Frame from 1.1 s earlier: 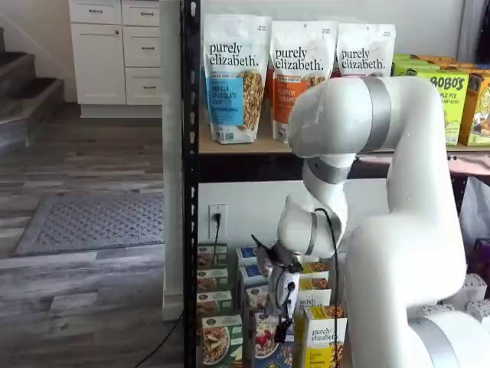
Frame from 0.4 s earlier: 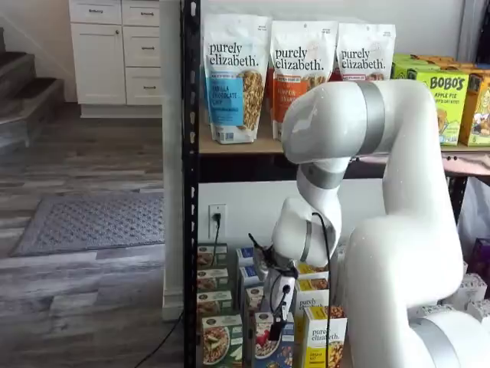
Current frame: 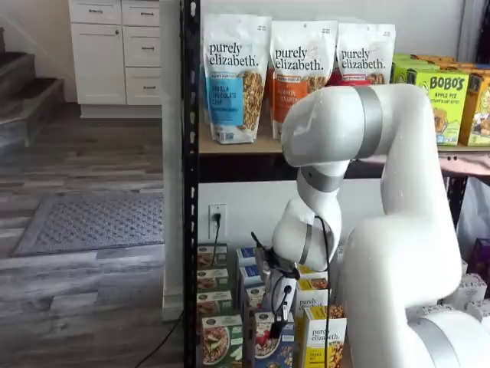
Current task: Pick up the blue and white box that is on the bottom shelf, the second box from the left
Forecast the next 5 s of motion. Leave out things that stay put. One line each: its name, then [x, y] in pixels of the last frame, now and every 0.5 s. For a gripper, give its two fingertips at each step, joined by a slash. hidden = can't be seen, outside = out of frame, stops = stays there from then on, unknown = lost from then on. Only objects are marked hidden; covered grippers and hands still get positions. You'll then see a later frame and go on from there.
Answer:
robot gripper: [273, 337]/[270, 327] [274, 337]/[270, 327] [274, 337]/[270, 327] [273, 335]/[269, 326] [274, 337]/[270, 327] [275, 341]/[272, 331] [275, 345]/[272, 334] stops

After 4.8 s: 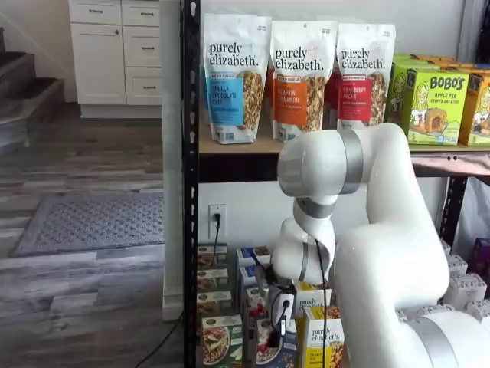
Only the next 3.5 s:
blue and white cereal box: [275, 349] [277, 349] [278, 350] [283, 349] [289, 348] [293, 345] [291, 334] [289, 324]
robot gripper: [273, 347]/[272, 337] [275, 347]/[273, 338] [276, 347]/[274, 338] [281, 346]/[278, 337] [286, 345]/[283, 336] [290, 341]/[287, 332] [289, 325]/[287, 317] [289, 308]/[286, 301]

